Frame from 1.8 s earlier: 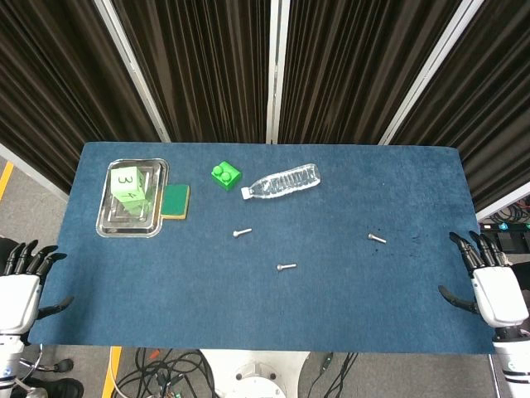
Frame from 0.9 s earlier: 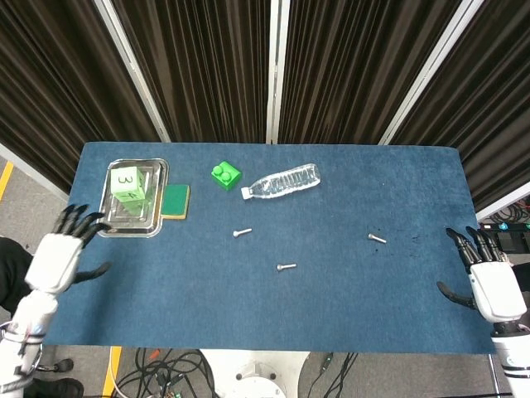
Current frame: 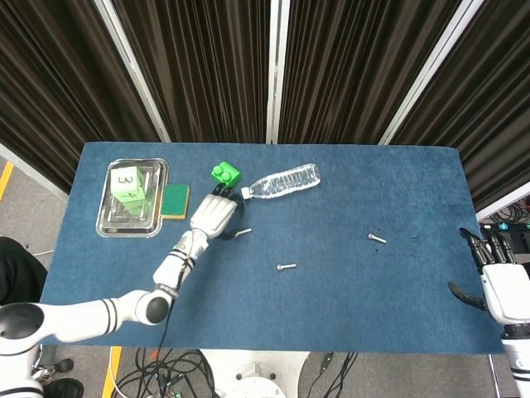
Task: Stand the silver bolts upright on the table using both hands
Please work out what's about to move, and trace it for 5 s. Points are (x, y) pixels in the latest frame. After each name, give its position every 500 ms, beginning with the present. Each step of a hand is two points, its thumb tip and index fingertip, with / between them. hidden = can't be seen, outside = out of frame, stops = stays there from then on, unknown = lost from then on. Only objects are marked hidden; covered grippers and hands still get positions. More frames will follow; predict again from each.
left robot hand: (237, 231)/(242, 216) (240, 237)/(244, 227) (245, 242)/(247, 231) (245, 242)/(246, 232) (243, 239)/(245, 231) (243, 238)/(244, 230) (243, 238)/(244, 230) (243, 239)/(245, 231) (233, 235)/(237, 215) (180, 228)/(183, 192) (129, 247)/(129, 211)
right robot hand: (449, 283)/(460, 229) (453, 284)/(466, 230) (455, 285)/(469, 231) (456, 285)/(471, 232) (457, 284)/(472, 231) (456, 285)/(471, 232) (456, 286)/(471, 233) (457, 286)/(472, 234) (445, 286)/(455, 234) (401, 280)/(398, 244) (340, 269)/(331, 252)

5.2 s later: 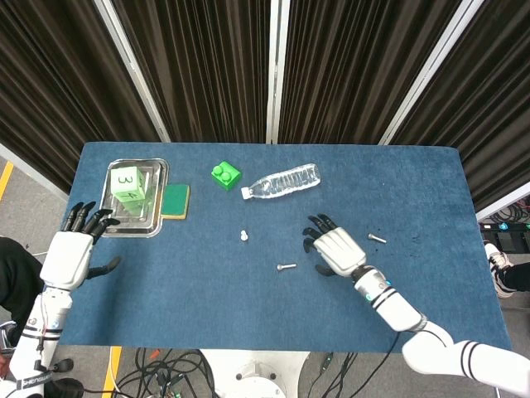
left robot hand: (119, 258)/(119, 222) (97, 280)/(94, 244) (99, 283)/(97, 247) (101, 284)/(99, 248) (102, 284)/(100, 248) (101, 285)/(100, 250) (104, 286)/(102, 251) (103, 284)/(102, 249) (102, 282)/(100, 246) (103, 282)/(101, 247) (104, 284)/(104, 249)
right robot hand: (316, 266)/(306, 251) (297, 268)/(290, 258) (294, 269)/(290, 261) (295, 267)/(292, 261) (301, 262)/(296, 255) (295, 260)/(290, 255) (294, 265)/(288, 260) (299, 262)/(289, 251) (332, 252)/(322, 232) (374, 244)/(372, 225) (382, 243)/(381, 231)

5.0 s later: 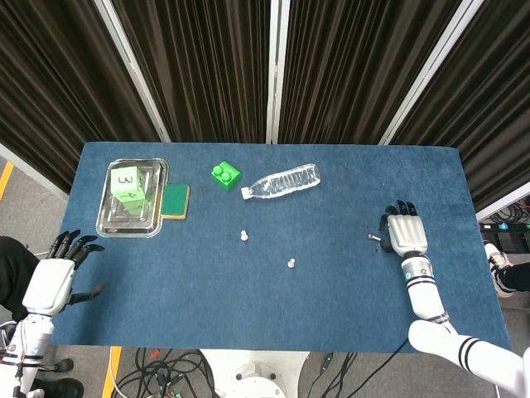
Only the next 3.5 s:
silver bolt: (377, 238) (377, 238) (377, 238) (378, 235) hidden hidden hidden (366, 234)
right robot hand: (382, 243)/(381, 231) (382, 244)/(381, 235) (382, 244)/(381, 235) (385, 238)/(383, 230) (380, 232)/(374, 224) (371, 235)/(366, 227) (368, 235)/(364, 229) (374, 234)/(363, 217)

